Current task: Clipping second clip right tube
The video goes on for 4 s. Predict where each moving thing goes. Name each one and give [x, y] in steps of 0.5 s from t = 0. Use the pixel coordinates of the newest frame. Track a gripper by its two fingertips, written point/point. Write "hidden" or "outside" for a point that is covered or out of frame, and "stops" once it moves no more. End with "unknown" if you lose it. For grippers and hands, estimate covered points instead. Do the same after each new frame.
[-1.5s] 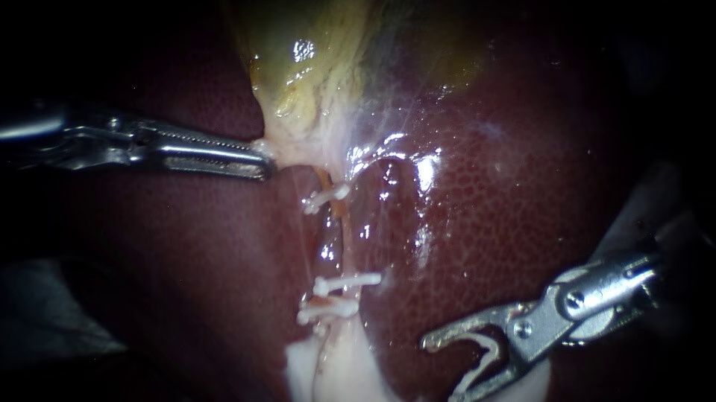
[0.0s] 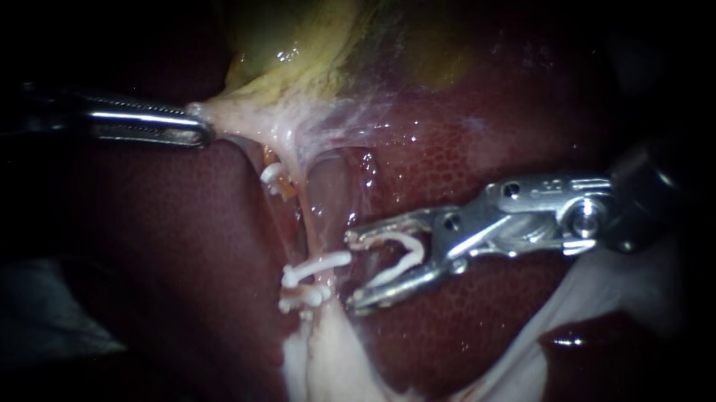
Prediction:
white surgical clip: [392, 258] [359, 238] [334, 245] [315, 250] [295, 252] [296, 250] [300, 255] [303, 254] [308, 254]
right gripper: [347, 238]/[350, 305] [323, 220]/[318, 275] [300, 232]/[290, 282] [276, 238]/[271, 286] [252, 240]/[255, 287] [248, 241]/[255, 286] [254, 255]/[256, 284] [253, 263]/[257, 277] [257, 264]/[262, 277]

